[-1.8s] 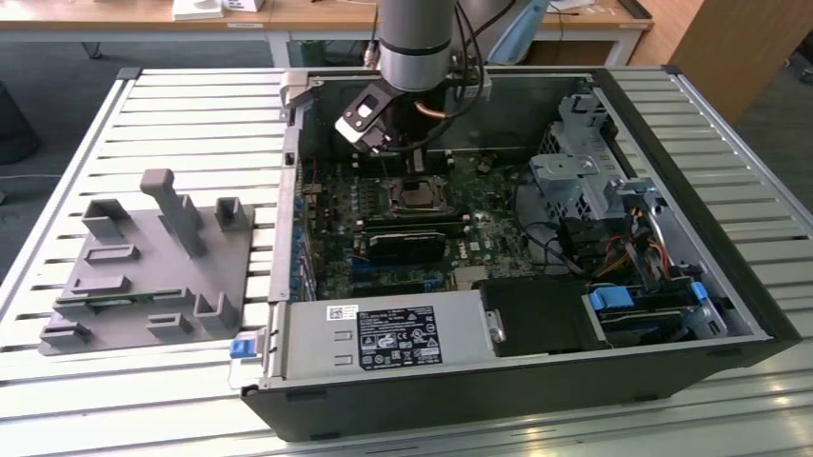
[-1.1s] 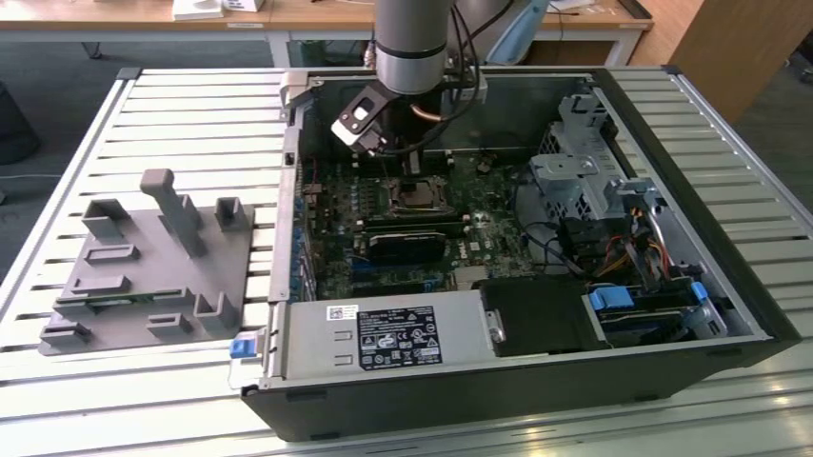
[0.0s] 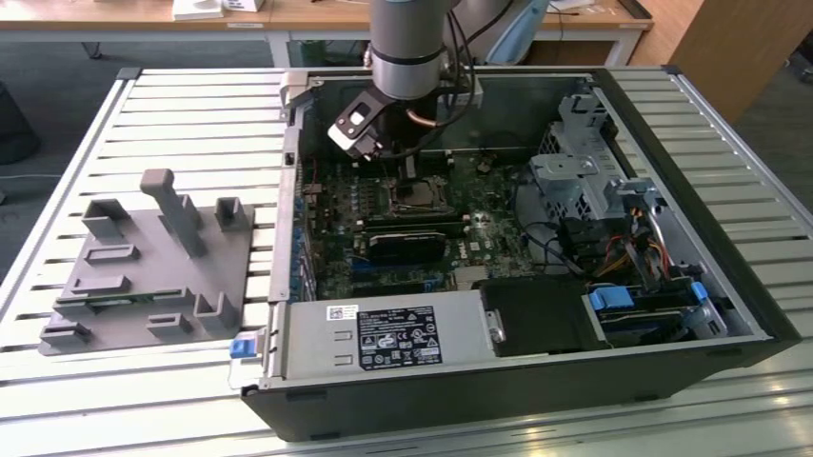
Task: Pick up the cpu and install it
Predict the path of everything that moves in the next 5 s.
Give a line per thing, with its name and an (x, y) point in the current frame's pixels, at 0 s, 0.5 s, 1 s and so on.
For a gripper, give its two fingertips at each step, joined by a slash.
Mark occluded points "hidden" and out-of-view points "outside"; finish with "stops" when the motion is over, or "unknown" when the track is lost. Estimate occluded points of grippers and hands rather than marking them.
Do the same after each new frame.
gripper: (404, 201)/(404, 201) (404, 201)/(404, 201) (404, 196)/(404, 196) (408, 196)/(408, 195) (412, 195)/(412, 195) (413, 195)/(413, 195) (414, 195)/(414, 195) (414, 195)/(414, 195) (415, 193)/(415, 193) (415, 190)/(415, 189) (415, 186)/(415, 186)

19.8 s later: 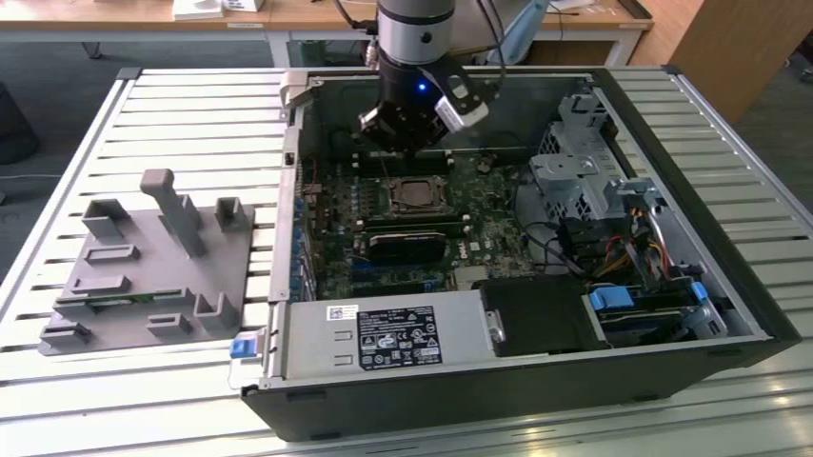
gripper: (407, 176)/(406, 176) (404, 177)/(403, 177) (397, 178)/(397, 178) (393, 178)/(392, 178) (388, 178)/(388, 178) (382, 179)/(381, 179) (376, 177)/(376, 177) (376, 175)/(375, 175) stops

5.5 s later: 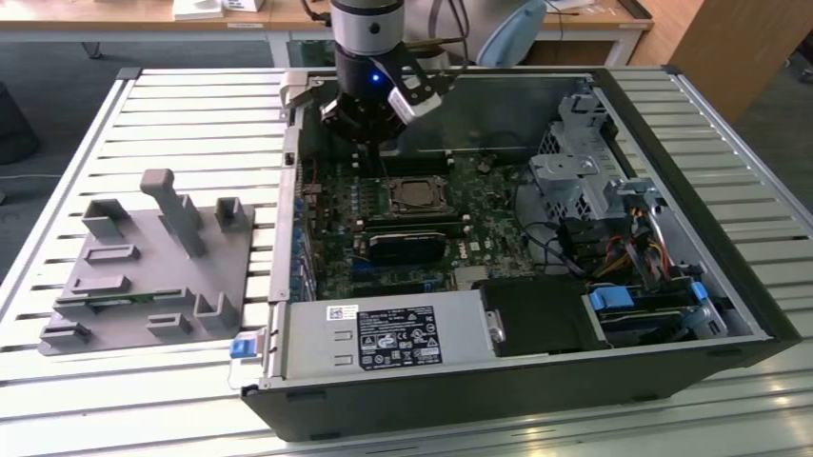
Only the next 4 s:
thin metal socket lever: (384, 166) (386, 165) (387, 164) (389, 163) (391, 163) (409, 169) stops
gripper: (373, 168)/(372, 168) (373, 165)/(372, 165) (377, 165)/(377, 165) (384, 164)/(383, 165) (387, 164)/(386, 164) (389, 164)/(389, 164) (391, 164)/(391, 164) (397, 164)/(396, 164) (407, 163)/(406, 163)

